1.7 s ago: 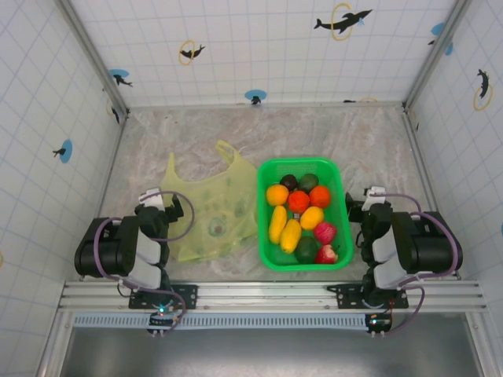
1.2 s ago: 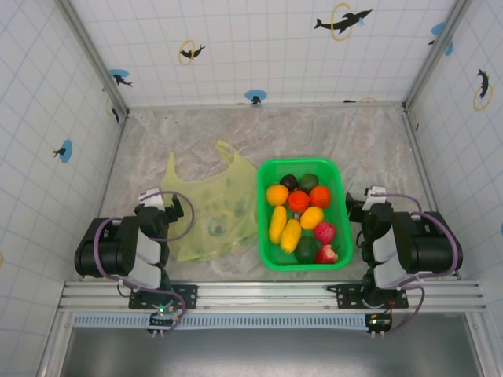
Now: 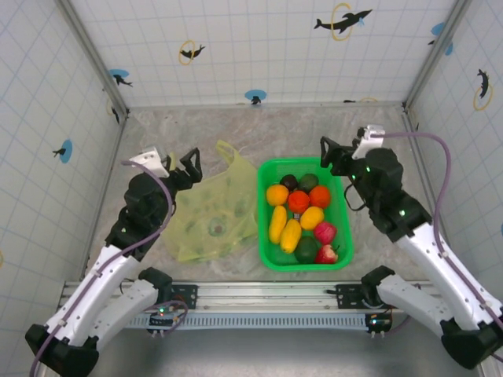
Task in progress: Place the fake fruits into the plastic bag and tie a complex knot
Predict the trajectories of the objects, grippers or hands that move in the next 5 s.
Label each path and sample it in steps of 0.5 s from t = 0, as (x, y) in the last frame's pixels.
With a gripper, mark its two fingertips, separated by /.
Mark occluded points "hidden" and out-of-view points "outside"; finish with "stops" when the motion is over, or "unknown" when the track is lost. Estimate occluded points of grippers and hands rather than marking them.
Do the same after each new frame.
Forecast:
yellow-green plastic bag: (211, 210) (211, 210) (211, 210) (211, 210) (211, 210) (194, 178) (178, 145) (190, 181) (187, 194) (186, 200) (193, 187)
green plastic fruit basket: (304, 214) (306, 203) (307, 192) (308, 181) (308, 170) stops
oblong yellow fake fruit: (291, 236) (293, 228) (295, 221) (298, 210) (302, 199) stops
red-orange fake tangerine: (298, 202) (298, 193) (299, 184) (298, 173) (298, 163) stops
robot's left gripper: (171, 157)/(197, 150) (181, 179)/(205, 167) (161, 175)/(184, 160) (155, 155)/(174, 142) (169, 159)/(176, 155) (161, 96)/(162, 95) (208, 100)/(210, 100) (257, 209)/(261, 211) (218, 209)/(234, 210) (183, 200)/(201, 195) (180, 198)/(197, 193)
robot's right gripper: (322, 140)/(351, 142) (308, 181)/(310, 181) (315, 155)/(316, 155) (299, 122)/(310, 123) (300, 119)/(311, 120) (294, 116)/(302, 116) (299, 113)/(309, 114) (289, 138)/(303, 138) (251, 174)/(265, 165) (235, 178)/(250, 165) (244, 171)/(244, 171)

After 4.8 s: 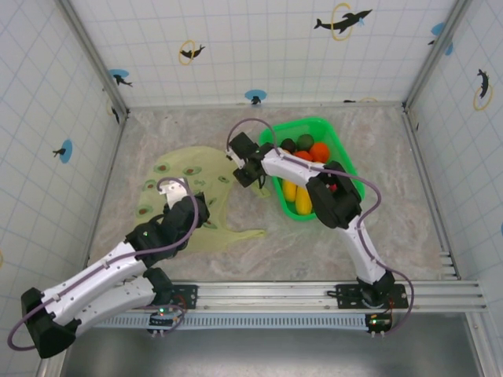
yellow-green plastic bag: (187, 200) (202, 167) (226, 151) (226, 139) (226, 130) (226, 129) (226, 129) (226, 130) (211, 149) (208, 158) (210, 163)
robot's left gripper: (183, 199)/(201, 194) (181, 191)/(198, 185) (214, 196)/(230, 193) (237, 222)/(251, 222) (223, 204)/(238, 202) (229, 202)/(241, 199) (231, 205)/(242, 202) (226, 190)/(226, 190) (205, 177)/(205, 177) (200, 183)/(200, 183) (201, 189)/(201, 189)
robot's right gripper: (244, 178)/(247, 175) (251, 144)/(251, 144) (273, 141)/(273, 141) (269, 146)/(269, 146) (267, 142)/(267, 143) (267, 143)/(267, 143) (268, 144)/(268, 144) (268, 147)/(268, 147) (250, 155)/(250, 155) (252, 164)/(269, 168) (296, 170)/(313, 169)

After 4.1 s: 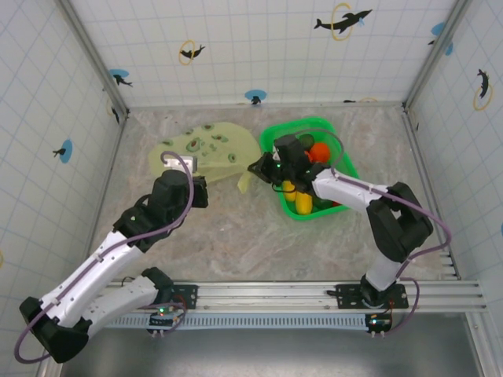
yellow-green plastic bag: (207, 153) (209, 159) (210, 164) (211, 169) (211, 170) (211, 170) (211, 171) (211, 174) (214, 177) (213, 176) (201, 165)
oblong yellow fake fruit: (304, 197) (304, 197) (304, 197) (304, 197) (304, 191) (300, 166) (245, 175) (210, 167) (207, 177) (206, 182) (214, 171)
robot's left gripper: (202, 179)/(202, 179) (200, 185)/(200, 185) (200, 189)/(200, 189) (194, 186)/(194, 186) (194, 182)/(194, 182) (194, 180)/(194, 180) (194, 178)/(194, 178) (194, 176)/(194, 176) (199, 169)/(199, 169) (196, 162)/(197, 162) (195, 161)/(195, 161)
robot's right gripper: (249, 166)/(252, 168) (263, 157)/(279, 159) (296, 176)/(312, 175) (299, 193)/(313, 192) (301, 190)/(308, 190) (298, 159)/(304, 158) (244, 170)/(248, 166) (211, 162)/(214, 157) (198, 181)/(201, 176) (199, 182)/(205, 176) (212, 171)/(226, 157)

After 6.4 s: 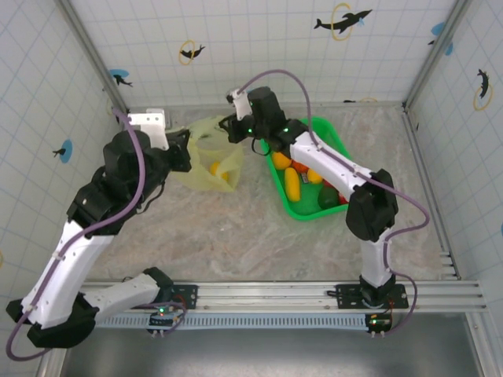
yellow-green plastic bag: (204, 156) (223, 165) (230, 165) (232, 164) (235, 158) (225, 174) (212, 196) (213, 191) (218, 179) (222, 167) (217, 202)
oblong yellow fake fruit: (218, 172) (247, 182) (253, 181) (252, 178) (251, 177) (243, 187) (234, 199) (236, 199) (241, 196) (247, 192) hidden
red-orange fake tangerine: (303, 162) (303, 162) (303, 162) (303, 162) (303, 162) (303, 162) (303, 162) (306, 158) (309, 153) (313, 148) (302, 148)
robot's left gripper: (187, 133)/(187, 133) (219, 121)/(219, 121) (222, 143)/(235, 145) (222, 156)/(232, 159) (218, 142)/(218, 142) (212, 106)/(212, 106) (220, 139)/(220, 139) (218, 130)/(218, 130) (221, 103)/(221, 103) (232, 102)/(237, 103) (246, 117)/(247, 117)
robot's right gripper: (220, 124)/(220, 124) (245, 143)/(245, 143) (248, 142)/(248, 142) (248, 136)/(248, 136) (249, 134)/(249, 135) (259, 108)/(268, 111) (281, 129)/(299, 130) (293, 155)/(311, 155) (291, 161)/(311, 162) (299, 157)/(315, 159) (293, 134)/(308, 137)

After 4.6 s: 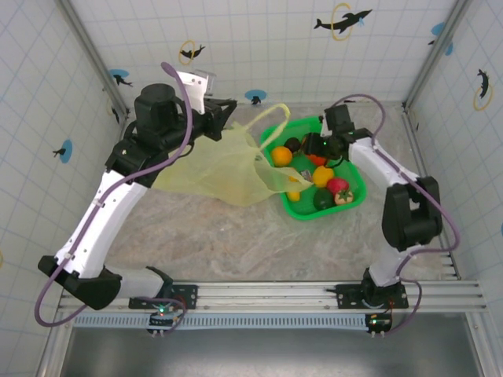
yellow-green plastic bag: (223, 164) (215, 211) (211, 240) (216, 202) (214, 187) (211, 183) (211, 183) (211, 183) (211, 183) (210, 182) (204, 180)
oblong yellow fake fruit: (248, 192) hidden hidden (218, 149) (218, 148) (218, 147) (218, 147) (218, 147) (218, 147) (218, 149) (219, 154)
red-orange fake tangerine: (314, 147) (299, 149) (291, 154) (293, 156) (302, 157) (310, 159) (311, 160) (313, 159) (312, 158) (297, 162) (239, 187)
robot's left gripper: (235, 104)/(236, 104) (257, 141)/(258, 141) (236, 208)/(237, 208) (232, 165)/(232, 165) (248, 160)/(256, 162) (243, 213)/(256, 207) (254, 237)/(272, 242) (252, 231)/(267, 242) (251, 225)/(265, 235) (249, 212)/(249, 212) (221, 211)/(221, 211)
robot's right gripper: (303, 147)/(319, 151) (286, 144)/(302, 146) (283, 157)/(298, 159) (283, 160)/(298, 161) (299, 163)/(315, 166) (300, 161)/(315, 164) (301, 162)/(316, 165) (305, 159)/(320, 163) (303, 157)/(317, 161) (291, 163)/(305, 164) (220, 193)/(230, 186)

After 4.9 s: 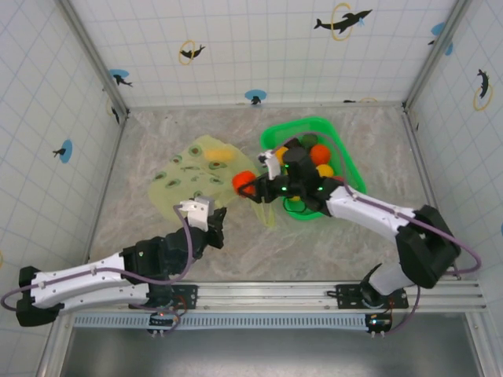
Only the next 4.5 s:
yellow-green plastic bag: (205, 180) (201, 180) (198, 182) (202, 177) (206, 171) (210, 184) (215, 197) (214, 161) (222, 184) (216, 174)
oblong yellow fake fruit: (219, 154) (219, 156) (220, 159) (226, 165) (231, 170) (239, 183) (248, 196) (244, 199) (240, 203) (239, 195)
red-orange fake tangerine: (244, 184) (217, 201) (197, 187) (206, 184) (215, 181) (219, 195) (224, 209) (213, 188) (218, 202) (217, 198)
robot's left gripper: (225, 209)/(225, 209) (214, 208)/(214, 208) (211, 204)/(211, 204) (207, 196)/(207, 196) (177, 172)/(177, 172) (195, 158)/(196, 158) (209, 138)/(209, 138) (201, 79)/(201, 79) (226, 128)/(226, 128) (223, 112)/(223, 112)
robot's right gripper: (240, 190)/(251, 184) (211, 209)/(219, 201) (195, 198)/(204, 189) (194, 174)/(210, 165) (230, 137)/(250, 133) (236, 190)/(250, 182) (251, 195)/(265, 190) (252, 201)/(265, 197) (256, 162)/(272, 162) (249, 141)/(262, 143)

